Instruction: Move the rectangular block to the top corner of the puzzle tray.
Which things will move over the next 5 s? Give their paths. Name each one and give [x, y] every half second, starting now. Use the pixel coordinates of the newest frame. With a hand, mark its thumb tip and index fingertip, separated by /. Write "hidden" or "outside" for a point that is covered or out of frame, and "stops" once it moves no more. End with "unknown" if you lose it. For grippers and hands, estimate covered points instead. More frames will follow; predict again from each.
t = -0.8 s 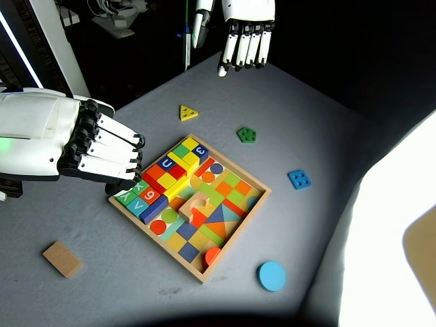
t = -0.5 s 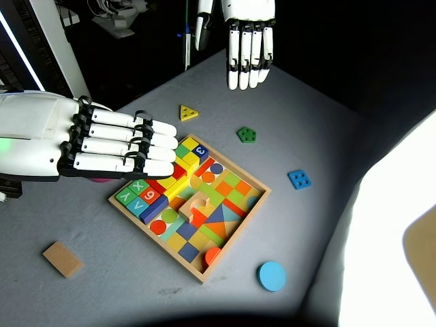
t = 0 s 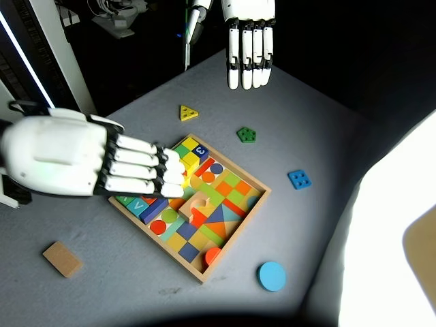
wooden block with arch notch: [194, 206] hidden hidden hidden hidden hidden hidden hidden [199, 232] [201, 238] [204, 246]
left white robot hand: [125, 134]/[178, 157] [145, 147]/[186, 173] [166, 160]/[194, 188] [176, 166]/[199, 193] [174, 166]/[196, 194] [172, 166]/[195, 195] [175, 172]/[199, 202] [175, 179]/[201, 212] [175, 187]/[202, 222] [176, 195]/[204, 231] [179, 202]/[206, 240]

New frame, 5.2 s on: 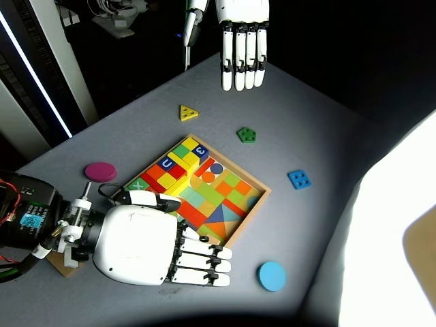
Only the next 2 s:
left white robot hand: [181, 204]/[207, 243] [183, 206]/[210, 245] [184, 199]/[212, 239] [185, 192]/[214, 232] [185, 187]/[215, 228]

